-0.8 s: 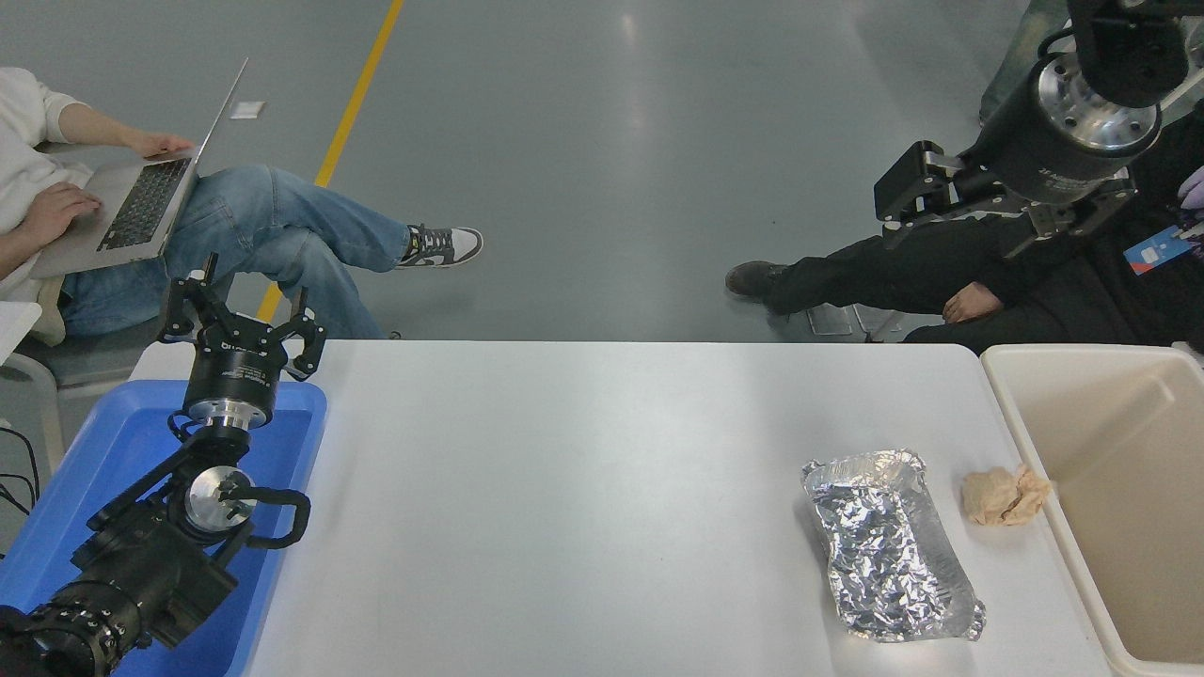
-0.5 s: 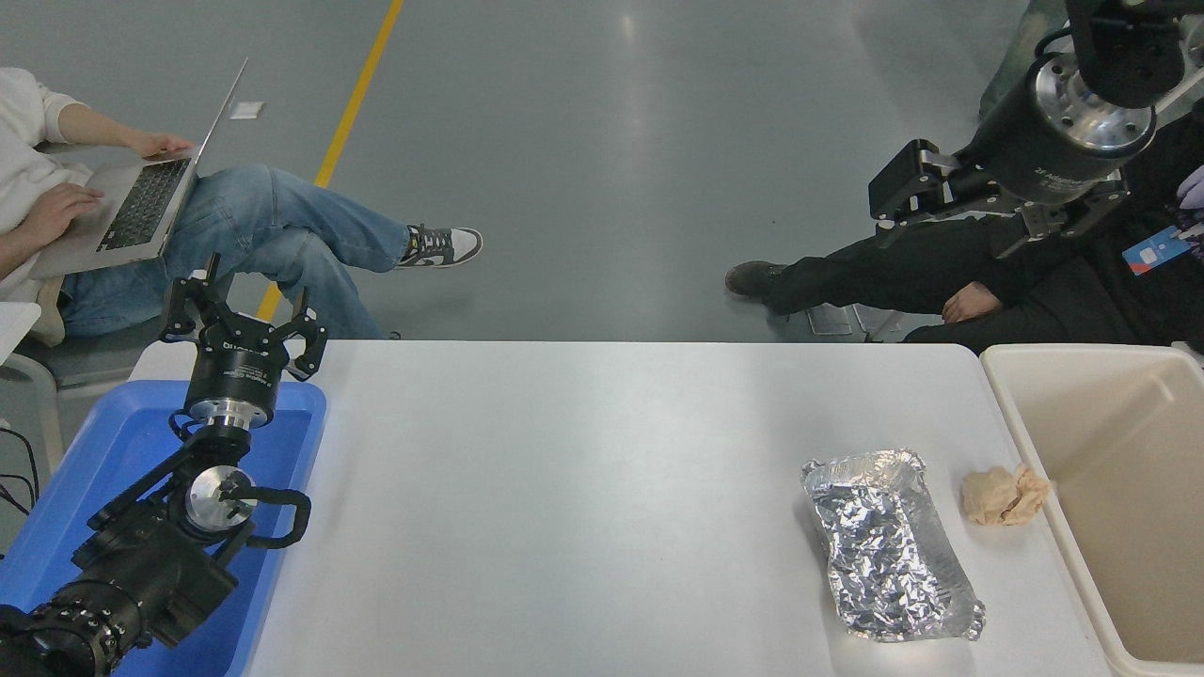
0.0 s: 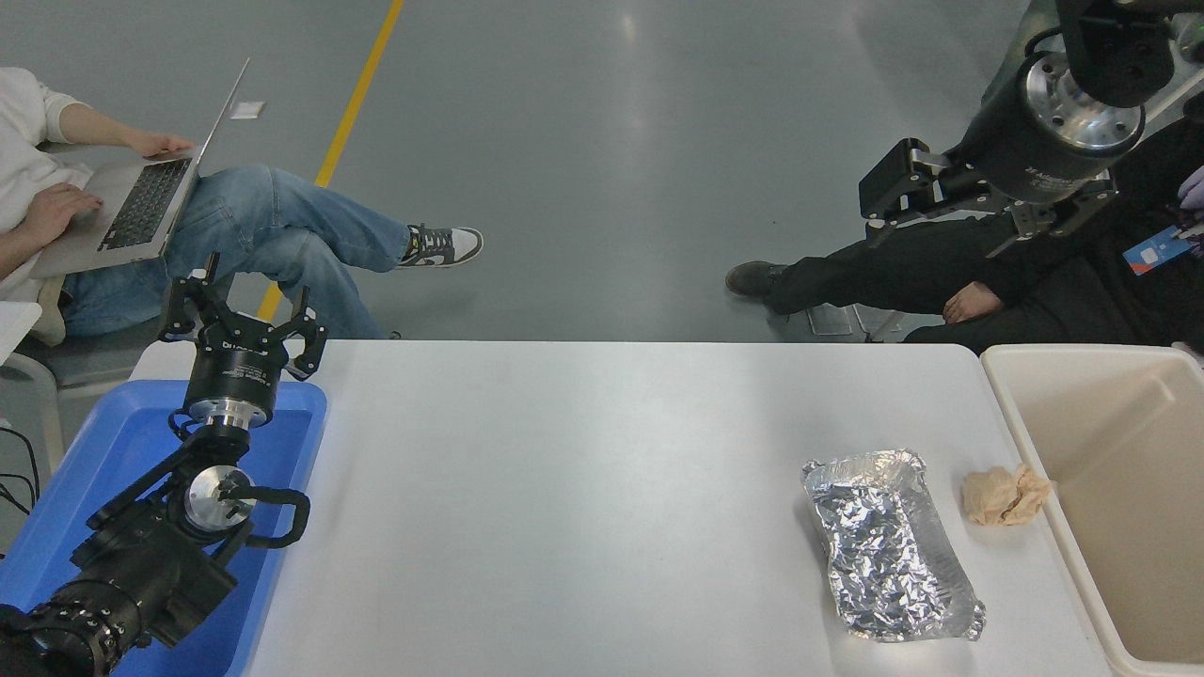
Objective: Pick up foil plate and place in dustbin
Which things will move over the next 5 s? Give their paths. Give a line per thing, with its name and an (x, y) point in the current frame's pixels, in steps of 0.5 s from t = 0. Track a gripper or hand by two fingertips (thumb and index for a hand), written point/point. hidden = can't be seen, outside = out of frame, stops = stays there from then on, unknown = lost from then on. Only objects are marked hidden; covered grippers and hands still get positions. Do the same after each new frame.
crinkled foil plate: (890, 545) (890, 545) (890, 545) (890, 545) (890, 545) (890, 545) (890, 545) (897, 536) (895, 529) (899, 485) (907, 379)
robot's right gripper: (884, 239)/(990, 248) (874, 235)/(979, 246) (853, 226)/(954, 248) (873, 312)/(971, 333) (937, 484)/(1034, 488) (936, 537)/(1017, 548) (938, 560)/(988, 563) (949, 572)/(949, 572) (944, 574)/(944, 574) (978, 542)/(978, 542) (964, 409)/(964, 409)

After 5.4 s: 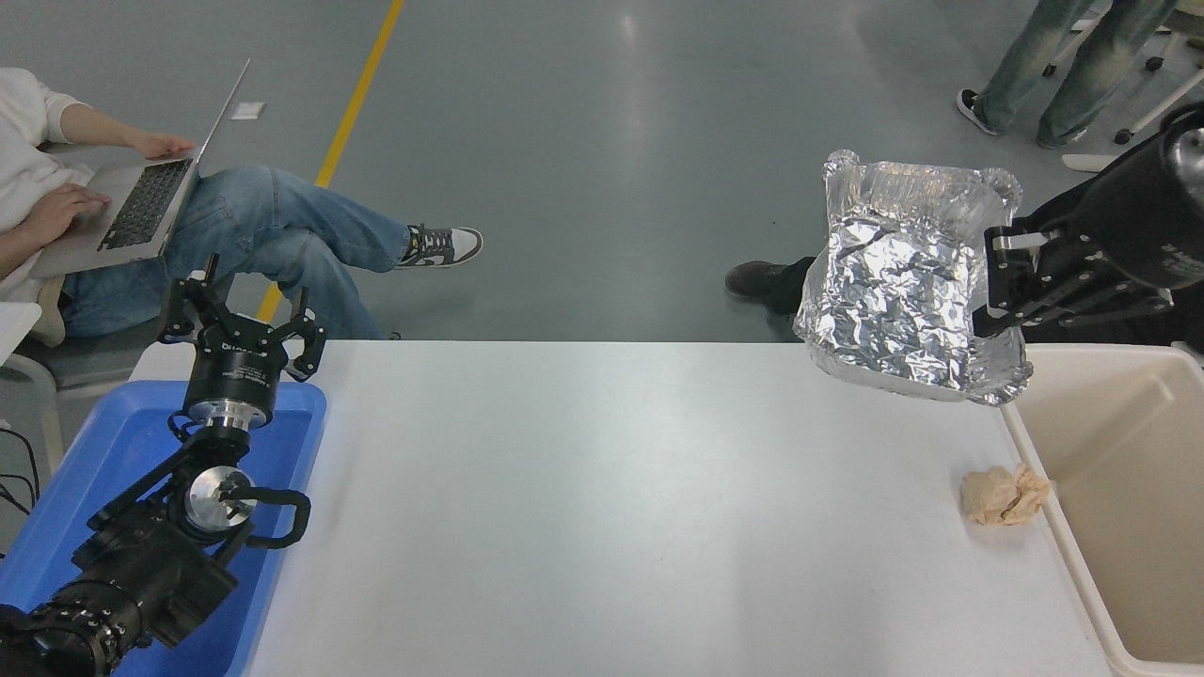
crinkled foil plate: (912, 280) (1075, 278) (1162, 357) (1195, 421) (1187, 435) (1157, 487) (1099, 579) hidden hidden hidden hidden
left hand of laptop user: (87, 192)/(107, 199) (87, 192)/(108, 198) (83, 190)/(101, 203) (93, 193)/(114, 208) (108, 202)/(137, 214) (94, 202)/(121, 211) (80, 191)/(104, 194) (101, 189)/(124, 189) stops
right hand of laptop user: (162, 156)/(194, 150) (158, 154)/(189, 147) (135, 160)/(165, 154) (120, 168)/(150, 163) (120, 176)/(149, 170) (122, 177)/(150, 173) (138, 172)/(166, 166) (167, 160)/(194, 153) (173, 155)/(199, 149) (170, 155)/(195, 150) (166, 154)/(188, 149)
robot's right gripper: (993, 327)/(993, 327) (1166, 334)/(1166, 334) outside outside outside outside outside outside (1111, 365)/outside (925, 316)/(1033, 333) unknown

